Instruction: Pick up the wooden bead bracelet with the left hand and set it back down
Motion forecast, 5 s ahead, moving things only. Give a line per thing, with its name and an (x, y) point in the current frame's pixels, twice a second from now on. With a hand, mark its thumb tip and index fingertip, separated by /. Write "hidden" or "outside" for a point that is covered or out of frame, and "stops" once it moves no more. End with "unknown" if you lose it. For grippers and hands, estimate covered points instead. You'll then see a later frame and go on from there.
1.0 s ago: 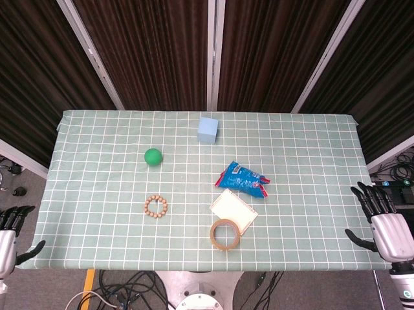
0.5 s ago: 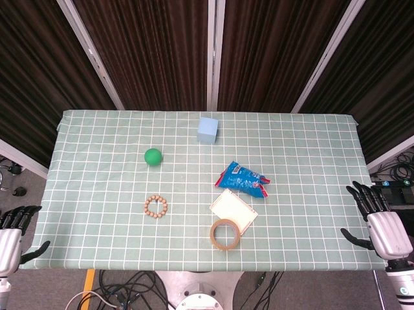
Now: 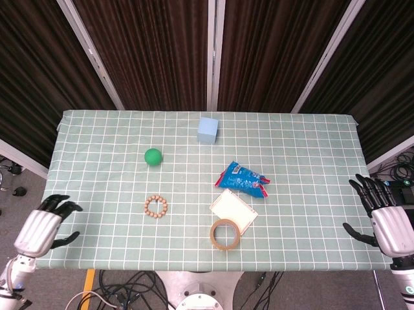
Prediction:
wooden bead bracelet: (155, 206) (155, 206) (155, 206) (155, 206) (155, 206) (154, 206) (154, 205) (150, 195) (146, 189) (144, 191) (141, 192)
left robot hand: (78, 233)/(82, 210) (131, 225)/(143, 209) (149, 216)/(160, 205) (151, 214)/(161, 206) (152, 214)/(160, 207) (152, 212)/(155, 206) (152, 207)/(150, 203) (154, 192)/(151, 197) (155, 188)/(164, 190) (148, 203)/(160, 191) (138, 207)/(151, 201)
right robot hand: (344, 224)/(350, 181) (347, 226)/(354, 183) (346, 225)/(353, 181) (347, 224)/(354, 181) (348, 225)/(356, 181) (348, 225)/(357, 181) (349, 225)/(359, 181) (350, 225)/(360, 181) stops

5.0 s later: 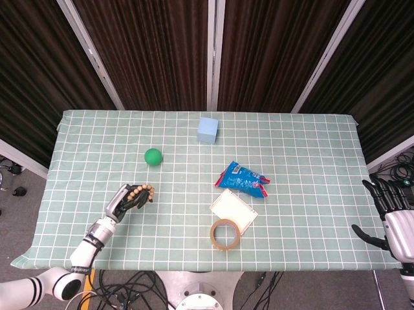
wooden bead bracelet: (141, 192) (145, 191) (143, 190) (143, 189) (143, 189) (145, 189) (148, 189) (146, 184) (149, 184) (162, 200) (168, 205)
left robot hand: (138, 207)/(151, 201) (149, 202)/(151, 194) (146, 201)/(148, 188) (144, 202)/(146, 186) (144, 202)/(146, 187) (146, 202)/(149, 187) (149, 200)/(153, 187) (154, 194)/(155, 186) (158, 192)/(156, 183) (140, 207)/(157, 195) (110, 187)/(111, 164)

